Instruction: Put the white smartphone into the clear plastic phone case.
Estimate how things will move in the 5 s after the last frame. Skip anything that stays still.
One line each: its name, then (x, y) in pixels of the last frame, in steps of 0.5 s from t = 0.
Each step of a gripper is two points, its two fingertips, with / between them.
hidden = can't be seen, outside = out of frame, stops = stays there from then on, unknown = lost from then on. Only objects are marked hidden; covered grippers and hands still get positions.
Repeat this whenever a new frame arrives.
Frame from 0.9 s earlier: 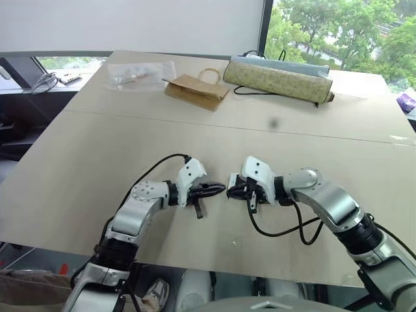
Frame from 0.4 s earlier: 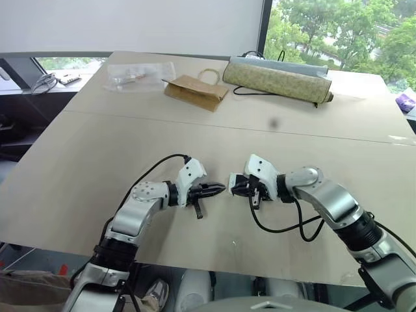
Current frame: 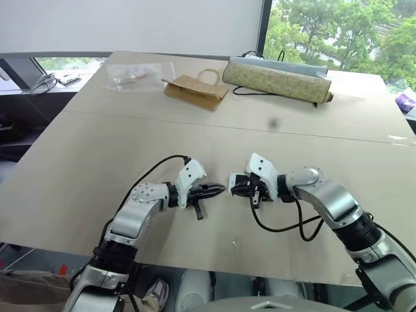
left gripper: (225, 187)/(226, 189) (225, 186)/(226, 188) (226, 185)/(227, 187) (224, 186)/(225, 188) (241, 171)/(242, 173) (240, 177)/(241, 179) (242, 181)/(242, 183) (242, 182)/(243, 184) (240, 184)/(241, 186) stops
right gripper: (231, 189)/(231, 191) (271, 181)/(271, 184) (275, 183)/(275, 185) (269, 182)/(269, 184) (278, 181)/(278, 183) (279, 179)/(279, 182) (274, 180)/(274, 183) (269, 181)/(269, 184) (265, 182)/(265, 185) (261, 184)/(261, 186) (260, 186)/(260, 189)

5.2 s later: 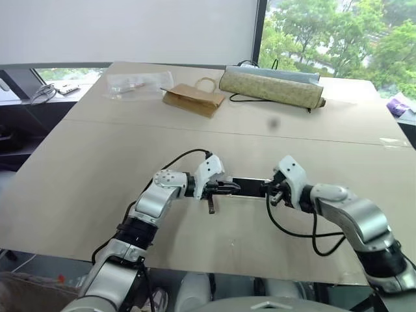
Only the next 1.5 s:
left gripper: (240, 187)/(240, 189) (226, 181)/(231, 189) (208, 176)/(218, 191) (186, 174)/(202, 194)
right gripper: (260, 187)/(260, 190) (281, 189)/(274, 198) (303, 188)/(288, 204) (332, 190)/(309, 213)

